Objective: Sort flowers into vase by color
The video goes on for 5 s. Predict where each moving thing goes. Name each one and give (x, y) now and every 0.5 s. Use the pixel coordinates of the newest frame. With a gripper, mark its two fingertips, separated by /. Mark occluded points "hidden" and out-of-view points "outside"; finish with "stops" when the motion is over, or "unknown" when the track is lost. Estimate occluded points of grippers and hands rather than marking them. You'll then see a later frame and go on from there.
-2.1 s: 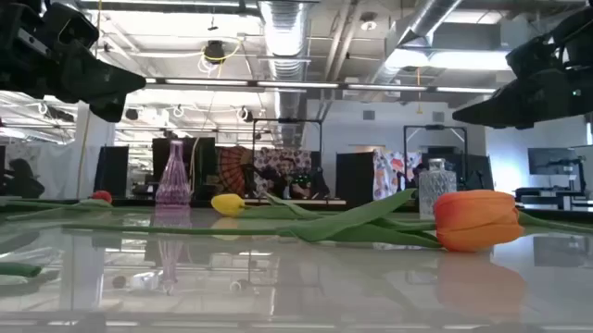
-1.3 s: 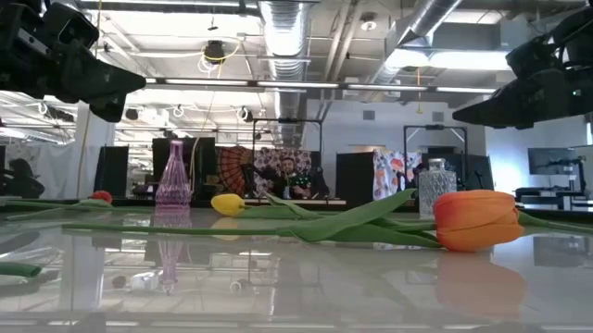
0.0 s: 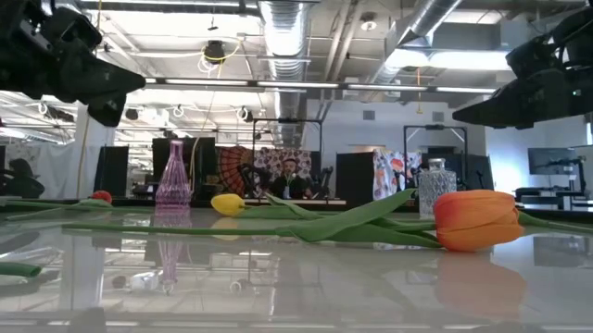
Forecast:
dark flower with bare stem: hidden hidden hidden hidden hidden hidden hidden hidden hidden (255, 117) (236, 83)
robot's left gripper: (140, 81)/(140, 81) (152, 57)/(152, 57) (171, 49)/(171, 49) (187, 69)/(186, 67) (194, 91)/(191, 85) (193, 96)/(190, 91) (192, 100)/(189, 95) (192, 102)/(188, 97) (191, 105)/(187, 101) (189, 112)/(185, 109) (189, 114)/(185, 110)
robot's right gripper: (455, 122)/(454, 123) (449, 81)/(449, 84) (416, 42)/(415, 45) (333, 68)/(333, 70) (285, 125)/(288, 128) (302, 192)/(309, 192) (313, 207)/(319, 206) (328, 223)/(328, 223) (300, 143)/(300, 144) (286, 128)/(286, 128) (244, 56)/(244, 57)

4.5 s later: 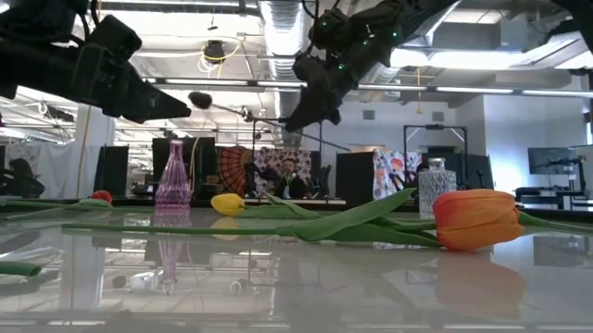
dark flower with bare stem: (255, 117) (236, 83) (218, 49) (205, 72) (201, 51) (209, 48) (234, 34) (221, 29) (207, 27) (199, 26) (199, 28)
robot's left gripper: (189, 112)/(185, 109) (189, 114)/(185, 110) (190, 104)/(187, 99) (179, 126)/(177, 118) (179, 126)/(180, 119) (184, 54)/(187, 48) (189, 21)/(193, 14) (209, 38)/(209, 29) (198, 16)/(194, 3) (206, 39)/(205, 29) (203, 35)/(203, 26)
robot's right gripper: (286, 128)/(286, 128) (244, 56)/(244, 57) (220, 33)/(220, 33) (207, 76)/(207, 76) (199, 70)/(199, 71) (221, 37)/(221, 37) (236, 11)/(236, 11) (219, 2)/(219, 2) (218, 3)/(218, 4) outside (207, 1)/(207, 2)

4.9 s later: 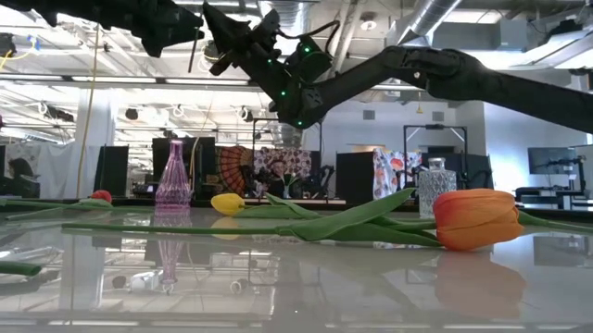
dark flower with bare stem: (199, 28) (200, 27) (201, 26) (202, 33) (203, 45) (205, 58) (208, 66) (212, 73) (213, 81) (205, 95) (197, 109)
robot's left gripper: (204, 35)/(203, 25) (206, 39)/(206, 39) (189, 56)/(189, 56) (185, 67)/(185, 67) (183, 71)/(183, 71) (147, 75)/(152, 70) (132, 89)/(139, 86) stops
robot's right gripper: (207, 2)/(207, 2) (208, 2)/(206, 4) (225, 1)/(211, 15) (224, 6)/(214, 16) (218, 9)/(216, 11) (196, 43)/(196, 44) (202, 59)/(202, 60) (218, 59)/(219, 60) (216, 63)/(216, 64) (208, 73)/(209, 76) (200, 83)/(206, 95)

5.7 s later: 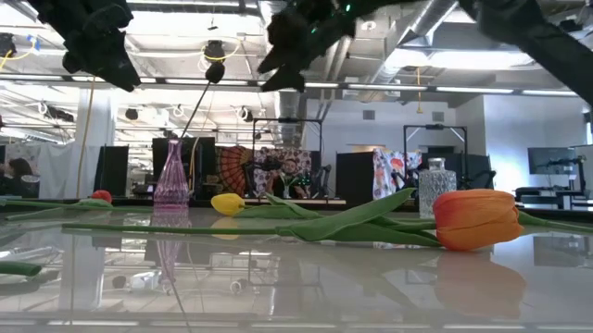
dark tulip with green leaves: (39, 205) (39, 205) (39, 205) (39, 205) (39, 205) (39, 205) (37, 202) (26, 188) (63, 126) (67, 118) (70, 110)
robot's left gripper: (136, 92)/(142, 88) (181, 84)/(177, 72) (184, 97)/(170, 88) (177, 130)/(167, 121) (109, 168)/(112, 168) (79, 202)/(83, 208) (66, 213)/(66, 218) (105, 189)/(105, 189) (172, 105)/(172, 105) (183, 76)/(183, 76) (184, 90)/(184, 90)
robot's right gripper: (261, 70)/(265, 89) (332, 39)/(334, 70) (445, 105)/(427, 119) (444, 143)/(421, 146) (351, 144)/(330, 147) (361, 153)/(341, 155) (393, 175)/(369, 177) (389, 184)/(367, 181) (299, 118)/(297, 110) (250, 66)/(247, 58) (229, 47)/(219, 28)

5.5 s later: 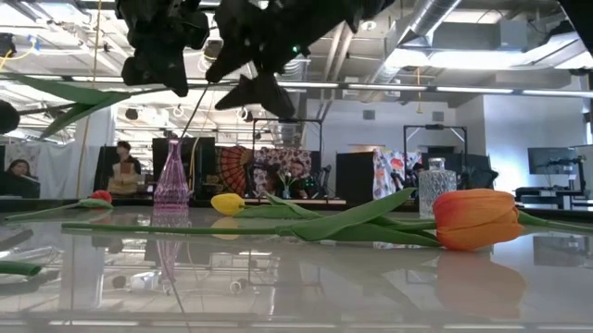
dark tulip with green leaves: (74, 103) (73, 99) (77, 71) (107, 39) hidden hidden hidden hidden hidden (212, 32) (219, 29)
robot's left gripper: (185, 95)/(185, 95) (184, 93)/(184, 92) (188, 92)/(189, 91) (189, 58)/(190, 54) outside outside outside outside (213, 33)/(213, 32) (225, 32)/(225, 32) (230, 31)/(230, 31)
robot's right gripper: (218, 105)/(211, 78) (219, 93)/(217, 87) (224, 115)/(224, 114) (258, 94)/(257, 94) outside (218, 6)/(218, 6) (220, 4)/(216, 9) (228, 14)/(220, 28) outside/(207, 7) (206, 2)/(206, 13) (208, 12)/(208, 14)

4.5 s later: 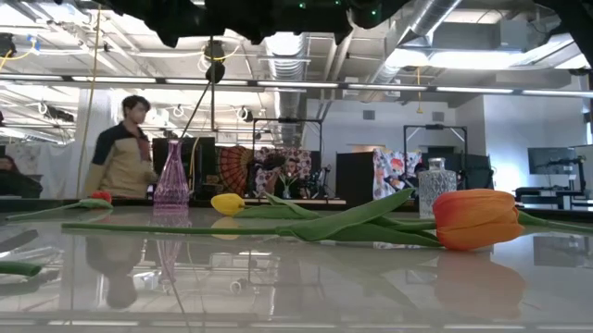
dark tulip with green leaves: (212, 32) (219, 29) (226, 25) (224, 25) (213, 33) (208, 46) (205, 56) (204, 56) (204, 57) (207, 61) (209, 63)
robot's left gripper: (225, 32)/(225, 32) (230, 31)/(230, 31) (192, 63)/(193, 59) (156, 125)/(160, 123) (150, 116)/(157, 114) (146, 104)/(153, 100) (146, 103)/(154, 99) stops
robot's right gripper: (206, 2)/(206, 13) (208, 12)/(208, 14) (224, 23)/(224, 24) (217, 11)/(217, 11) (203, 34)/(203, 34) (201, 55)/(201, 55) (199, 57)/(200, 57) (195, 56)/(196, 57) (195, 63)/(196, 64) (187, 70)/(191, 72) (201, 78)/(210, 84)

